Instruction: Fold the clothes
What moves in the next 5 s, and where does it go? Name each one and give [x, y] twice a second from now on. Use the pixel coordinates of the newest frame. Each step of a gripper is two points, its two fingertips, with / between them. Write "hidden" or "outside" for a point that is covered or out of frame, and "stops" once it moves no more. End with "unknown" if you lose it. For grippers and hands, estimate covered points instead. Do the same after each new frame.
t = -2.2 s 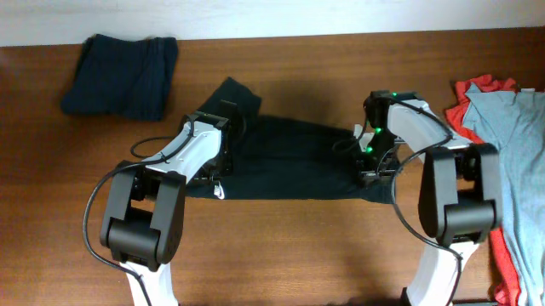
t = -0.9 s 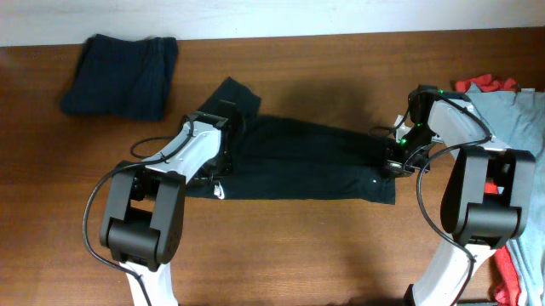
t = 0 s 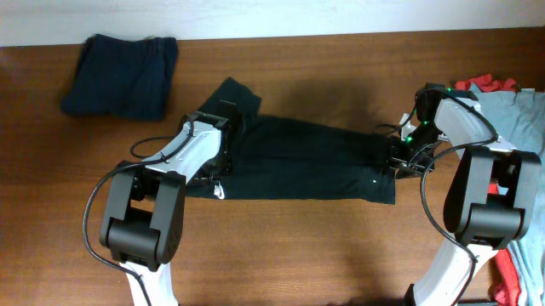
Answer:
robot's right gripper: [384, 173]/[397, 177] [383, 178]/[395, 181] [387, 177]/[389, 177] [385, 158]/[392, 160] [370, 139]/[388, 143] [334, 166]/[334, 166] [317, 172]/[317, 172] [321, 151]/[321, 151] [316, 165]/[316, 165] [313, 173]/[313, 173] [310, 166]/[310, 166]

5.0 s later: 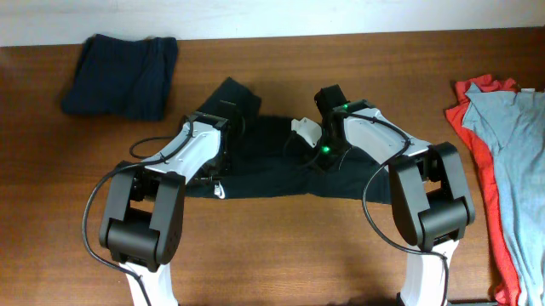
robot's left gripper: [203, 179]/[206, 179] [198, 154]/[213, 154] [203, 50]/[232, 52] [208, 78]/[232, 82] [219, 89]/[229, 91] [219, 89]/[227, 91] [217, 89]/[226, 91] [215, 89]/[224, 91] [211, 88]/[220, 90] [204, 87]/[204, 87] [200, 87]/[200, 87]
robot's right gripper: [310, 166]/[310, 166] [313, 141]/[323, 134] [373, 117]/[392, 116] [380, 121]/[399, 121] [377, 125]/[396, 124] [376, 141]/[394, 144] [379, 137]/[391, 141] [385, 129]/[385, 129] [385, 108]/[385, 109] [383, 112]/[383, 112] [382, 117]/[382, 117]

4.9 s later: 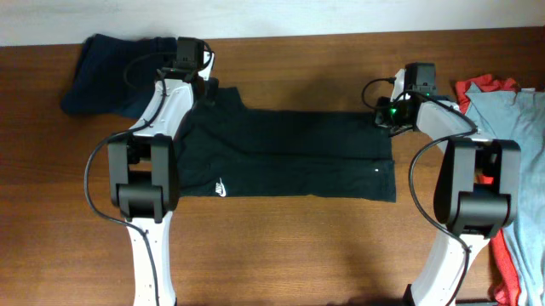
dark green t-shirt with white logo: [278, 151] [278, 156] [278, 167] [279, 172] stops
robot's left gripper: [202, 90]/[202, 90] [193, 99]/[193, 99] [185, 123]/[185, 123] [183, 143]/[184, 143] [185, 163]/[187, 163] [182, 165]/[184, 165] [176, 152]/[184, 152] [197, 138]/[197, 137] [205, 139]/[206, 139] [208, 143]/[208, 143] [208, 143]/[208, 143]
robot's right gripper: [381, 117]/[381, 117] [390, 122]/[390, 122] [402, 153]/[402, 153] [398, 170]/[398, 170] [400, 174]/[401, 174] [397, 180]/[399, 181] [385, 160]/[412, 167] [355, 154]/[356, 154] [313, 170]/[313, 170] [315, 187]/[315, 187] [320, 197]/[320, 197]

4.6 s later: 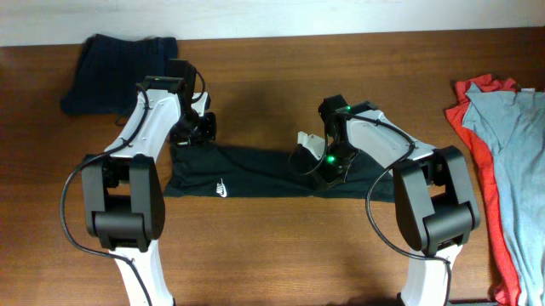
robot's left gripper: [208, 143]/[208, 143] [208, 143]/[208, 143] [208, 143]/[209, 143] [207, 143]/[209, 143] [205, 143]/[207, 143] [205, 143]/[206, 143] [205, 143]/[207, 143] [205, 143]/[207, 143] [205, 143]/[206, 143] [204, 143]/[204, 143] [212, 123]/[213, 123]
robot's right gripper: [315, 188]/[315, 188] [320, 197]/[320, 197] [335, 174]/[335, 174] [339, 185]/[340, 185] [344, 191]/[344, 191] [352, 175]/[352, 175] [360, 186]/[360, 186] [373, 179]/[373, 179] [376, 186]/[376, 186] [384, 194]/[384, 194] [365, 173]/[365, 173]

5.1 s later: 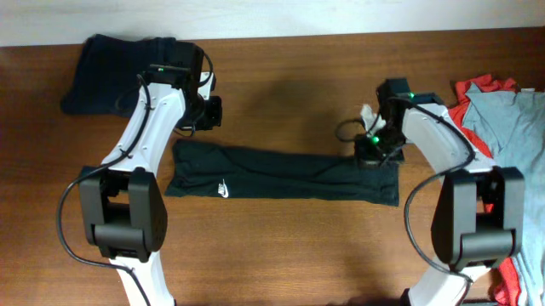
robot's left gripper: [210, 123]/[212, 123] [203, 125]/[206, 125] [202, 126]/[206, 126] [186, 124]/[223, 123] stops
robot's right gripper: [358, 164]/[359, 164] [377, 175]/[380, 175] [395, 176]/[396, 176] [314, 140]/[315, 140] [264, 159]/[264, 159] [267, 170]/[267, 170] [268, 173]/[269, 173] [271, 181]/[271, 181] [270, 166]/[270, 166] [271, 167]/[272, 167] [275, 180]/[275, 180]

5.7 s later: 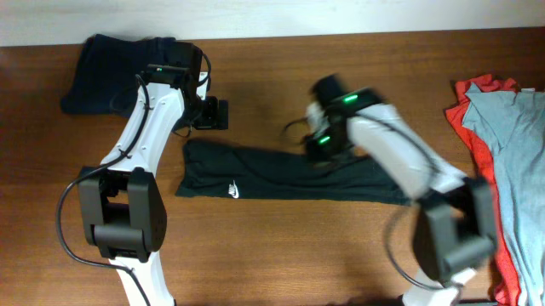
dark green t-shirt with white logo: [292, 174] [292, 174] [295, 174] [316, 171] [350, 165] [327, 166] [312, 167] stops
robot's right gripper: [308, 172]/[308, 172] [404, 151]/[421, 156] [397, 168]/[408, 170] [432, 155]/[432, 155] [445, 138]/[446, 138] [382, 139]/[382, 140] [329, 140]/[334, 140] [335, 145]/[356, 144] [336, 169]/[336, 169] [323, 172]/[327, 172] [304, 176]/[312, 174]

